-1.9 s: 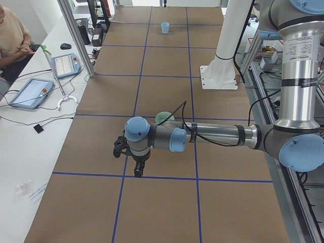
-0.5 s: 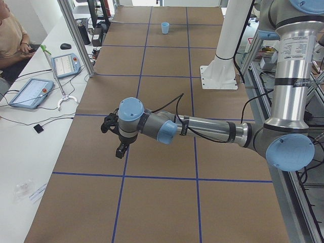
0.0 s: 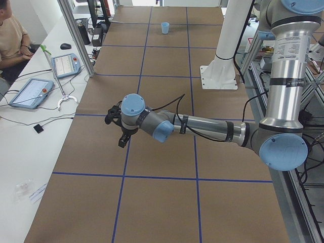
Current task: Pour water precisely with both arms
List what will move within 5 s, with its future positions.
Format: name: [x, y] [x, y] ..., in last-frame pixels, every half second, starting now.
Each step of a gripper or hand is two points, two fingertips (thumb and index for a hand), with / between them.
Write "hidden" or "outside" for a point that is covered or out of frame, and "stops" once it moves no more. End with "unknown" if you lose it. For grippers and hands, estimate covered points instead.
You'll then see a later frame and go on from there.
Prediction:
pale green bowl: hidden hidden hidden [165, 120] [165, 113] [164, 106] [161, 92] [159, 78] [157, 71] [157, 73] hidden
human hand on the left: [29, 55]/[32, 57] [27, 56]/[30, 59] [26, 57]/[28, 61] [24, 58]/[26, 63] [23, 58]/[26, 62] [22, 57]/[25, 62] [22, 59]/[25, 63] [22, 60]/[26, 64] [22, 62]/[26, 66] [22, 65]/[25, 69] [22, 65]/[25, 68]
human hand on the right: [23, 53]/[29, 55] [22, 54]/[27, 57] [20, 55]/[24, 59] [19, 56]/[21, 61] [19, 57]/[22, 64] [19, 59]/[22, 66] [19, 58]/[21, 64] [18, 58]/[21, 63] [21, 57]/[23, 61] [26, 55]/[29, 59] [26, 55]/[28, 60]
robot's left gripper: [124, 144]/[133, 130] [136, 138]/[141, 124] [149, 131]/[153, 118] [157, 130]/[161, 119] [159, 125]/[160, 123] [162, 113]/[162, 113] [157, 91]/[157, 91] [155, 77]/[155, 77] [156, 76]/[156, 75] [155, 78]/[155, 76] [147, 76]/[150, 68]

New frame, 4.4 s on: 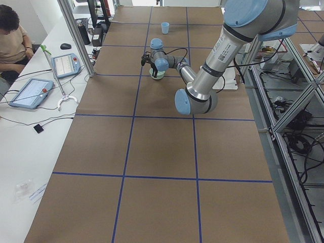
human hand on the left: [22, 65]/[25, 69] [22, 65]/[25, 69] [22, 65]/[25, 68] [22, 64]/[25, 68] [22, 65]/[25, 68] [22, 65]/[25, 69] [23, 63]/[27, 66] [24, 61]/[28, 64] stops
robot's left gripper: [155, 78]/[155, 77] [149, 76]/[151, 69] [141, 84]/[146, 76] [125, 112]/[135, 102] [117, 149]/[130, 136] [124, 165]/[136, 150] [124, 170]/[137, 156] stops
robot's right gripper: [158, 7]/[156, 2] [157, 7]/[156, 2] [156, 6]/[156, 3] [158, 11]/[159, 7] [161, 19]/[164, 14] [164, 27]/[168, 22] [164, 30]/[169, 26] stops

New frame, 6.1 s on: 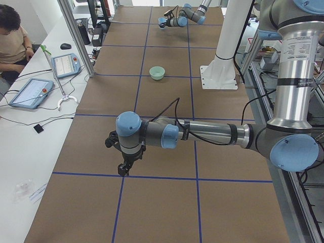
light blue cup: [162, 23] [157, 21] [155, 25] [154, 30] [153, 36] [155, 45] [157, 53] [159, 55] [160, 57] [162, 58] [163, 59]
human hand on the right: [26, 55]/[28, 59] [23, 40]/[22, 43] [22, 35]/[21, 35] [22, 30]/[21, 28] [21, 27]/[21, 22] [23, 28]/[22, 24] stops
robot's left gripper: [127, 174]/[140, 159] [134, 180]/[142, 163] [136, 181]/[141, 162] [135, 179]/[141, 161] [135, 178]/[141, 159] [136, 177]/[141, 159] [137, 179]/[142, 160] [138, 181]/[143, 162] [139, 181]/[144, 163] stops
robot's right gripper: [160, 27]/[164, 23] [155, 25]/[159, 22] [151, 26]/[153, 22] [151, 32]/[151, 27] [154, 42]/[151, 37] [160, 50]/[154, 47] [160, 59]/[154, 56] [162, 64]/[156, 60] [165, 64]/[159, 60] [167, 64]/[161, 59] [168, 64]/[163, 59]

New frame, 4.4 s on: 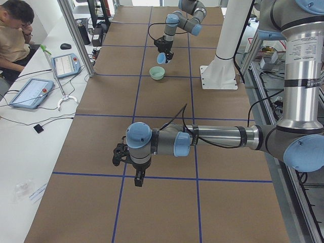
light blue cup: [161, 58] [163, 59] [163, 59] [163, 60] [163, 61] [164, 60] [166, 59] [163, 54] [159, 49] [156, 43] [153, 33]
robot's left gripper: [140, 182]/[145, 164] [141, 183]/[145, 164] [141, 184]/[145, 165] [140, 185]/[144, 166] [140, 185]/[144, 166] [140, 185]/[144, 166] [140, 185]/[144, 165] [140, 185]/[144, 165] [140, 184]/[143, 165] [137, 181]/[141, 162] [131, 170]/[137, 152]
robot's right gripper: [166, 64]/[161, 59] [168, 64]/[162, 59] [168, 66]/[163, 61] [167, 69]/[162, 63] [169, 66]/[164, 61] [169, 65]/[164, 59] [169, 63]/[164, 57] [167, 62]/[162, 56] [162, 58]/[158, 51] [159, 49]/[156, 43] [153, 40]/[152, 34]

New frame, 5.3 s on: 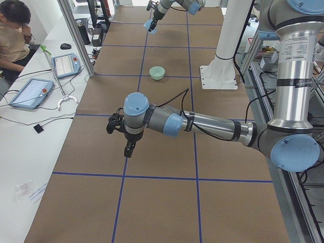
light blue cup: [150, 26] [151, 23] [153, 24] [155, 28] [157, 31] [158, 33] stops
human hand on the left: [24, 67]/[26, 70] [24, 67]/[26, 70] [29, 58]/[32, 60] [35, 47]/[39, 47] [35, 46]/[39, 46] [36, 46]/[39, 46] [36, 46]/[40, 46] [36, 45]/[40, 46] [36, 50]/[38, 51] stops
human hand on the right: [24, 30]/[22, 26] [25, 31]/[24, 27] [28, 39]/[30, 37] [32, 47]/[37, 48] [32, 46]/[37, 47] [33, 46]/[37, 46] [33, 45]/[38, 46] [33, 45]/[38, 45] [34, 47]/[40, 46] stops
robot's left gripper: [129, 155]/[135, 139] [128, 133]/[133, 119] [127, 121]/[134, 108] [136, 107]/[143, 96] [138, 104]/[145, 92] [138, 103]/[145, 92] [138, 103]/[144, 91] [138, 102]/[144, 90] [141, 95]/[145, 84] [147, 82]/[149, 72] [149, 77]/[150, 68]
robot's right gripper: [150, 32]/[151, 27] [149, 27]/[152, 23] [151, 28]/[154, 23] [154, 32]/[156, 28] [155, 36]/[158, 31] [156, 37]/[158, 33] [155, 36]/[159, 31] [153, 30]/[157, 25] [149, 26]/[151, 20] [151, 20]/[151, 14] [155, 11]/[154, 5]

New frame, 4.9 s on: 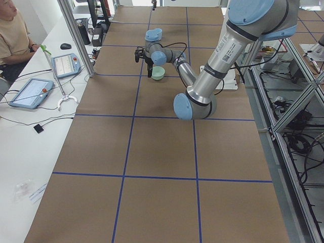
pale green bowl: [157, 73] [157, 73] [157, 73] [156, 76] [154, 86] [151, 97] [149, 108] [146, 122] [143, 136] [142, 139] [142, 139]
robot's left gripper: [149, 77]/[150, 68] [153, 80]/[152, 71] [157, 80]/[157, 74] [158, 78]/[158, 77] [154, 76]/[154, 76] [149, 92]/[149, 91] [143, 114]/[143, 114] [140, 132]/[140, 131] [137, 140]/[138, 140] [133, 144]/[138, 137] [119, 150]/[127, 136]
robot's right gripper: [154, 12]/[153, 6] [161, 9]/[159, 4] [163, 8]/[161, 3] stops

